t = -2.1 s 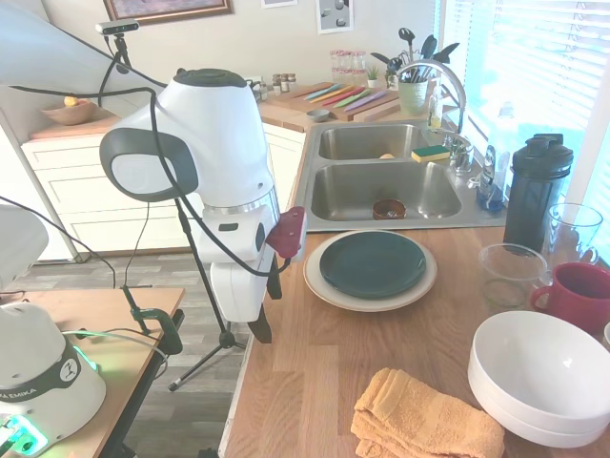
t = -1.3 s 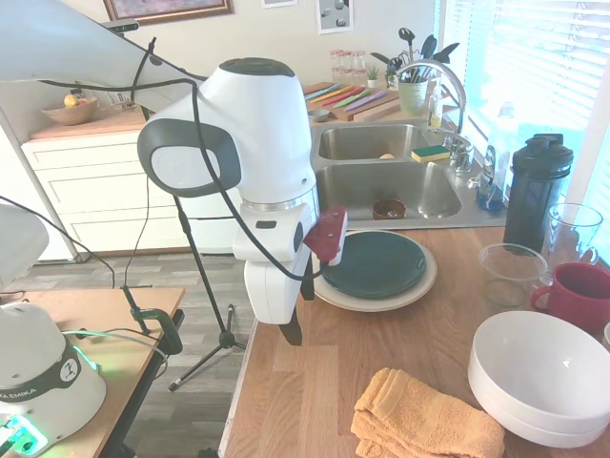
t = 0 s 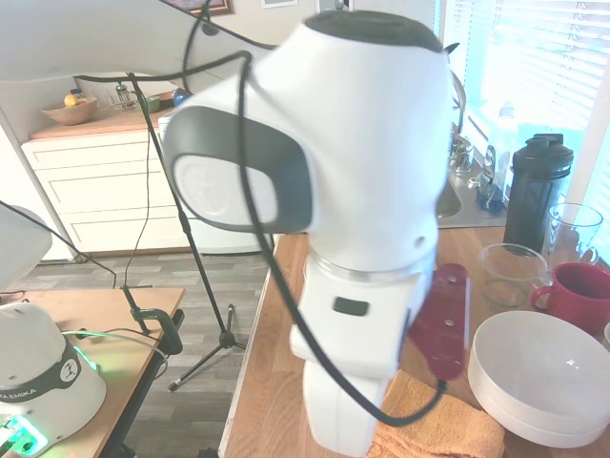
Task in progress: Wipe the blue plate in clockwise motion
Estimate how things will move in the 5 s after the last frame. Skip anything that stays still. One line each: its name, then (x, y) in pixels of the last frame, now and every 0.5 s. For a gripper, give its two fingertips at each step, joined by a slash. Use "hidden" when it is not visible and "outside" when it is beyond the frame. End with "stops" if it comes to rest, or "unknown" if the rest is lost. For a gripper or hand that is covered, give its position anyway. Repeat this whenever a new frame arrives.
orange towel: (427, 422) (427, 422) (427, 422) (427, 422) hidden hidden hidden (431, 416) (432, 403) (407, 366) (387, 308)
gripper: (355, 434)/(374, 365) (398, 453)/(416, 385) outside/(423, 397) outside/(428, 421) outside/(433, 403) outside/(433, 398) (412, 450)/(434, 399) (420, 432)/(431, 406) (425, 420)/(428, 412) (406, 385)/(408, 378) (375, 324)/(377, 318)

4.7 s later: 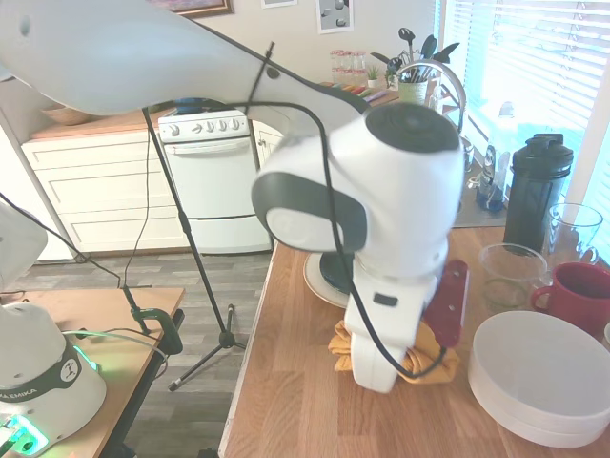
orange towel: (394, 348) (383, 281) (374, 230) (373, 240) (371, 249) (373, 254) (381, 250) (389, 247) (399, 249) (405, 256) (391, 263)
dark blue plate: (373, 264) (373, 264) (373, 264) (373, 265) (373, 265) (375, 265) (380, 265) (385, 264) (389, 265) stops
large cream plate: (371, 271) (371, 271) (371, 271) (371, 271) (371, 271) (372, 271) (375, 270) (378, 269) (382, 269) stops
gripper: (388, 355)/(390, 349) (371, 300)/(372, 295) (367, 228)/(368, 225) (363, 229)/(364, 226) (370, 250)/(370, 247) (367, 260)/(367, 257) (360, 250)/(360, 247) (380, 247)/(381, 244) (401, 255)/(401, 252) (406, 259)/(406, 256) (392, 270)/(393, 267)

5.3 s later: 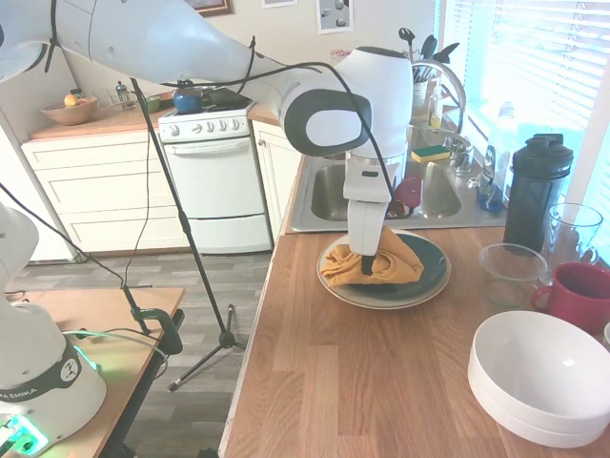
orange towel: (372, 260) (362, 242) (359, 227) (389, 229) (402, 239) (410, 250) (407, 251) (386, 235) (364, 219) (343, 245) (322, 269)
dark blue plate: (393, 266) (382, 264) (374, 261) (374, 261) (377, 262) (381, 263) stops
gripper: (371, 268)/(372, 264) (352, 249)/(353, 247) (355, 233)/(356, 230) (386, 229)/(386, 227) (414, 246)/(415, 244) (424, 256)/(425, 253) (399, 265)/(400, 262) (362, 253)/(363, 251) (361, 227)/(363, 224) (356, 246)/(358, 242) (313, 277)/(315, 273)

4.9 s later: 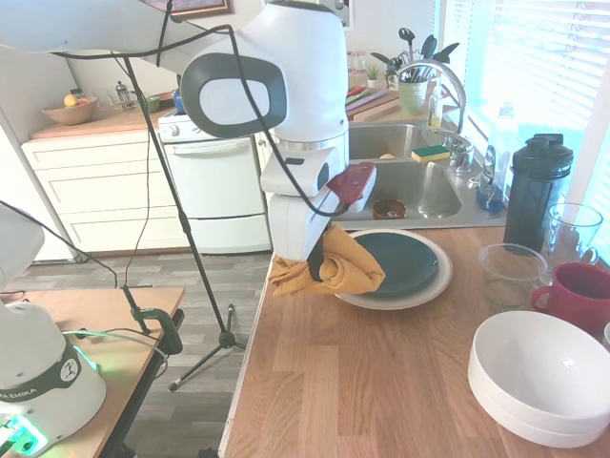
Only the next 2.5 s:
orange towel: (327, 266) (301, 282) (305, 296) (310, 299) (310, 300) (311, 304)
gripper: (322, 273)/(324, 269) (292, 291)/(294, 287) (299, 303)/(300, 299) (307, 306)/(308, 302) (307, 306)/(309, 302) (307, 308)/(313, 290)

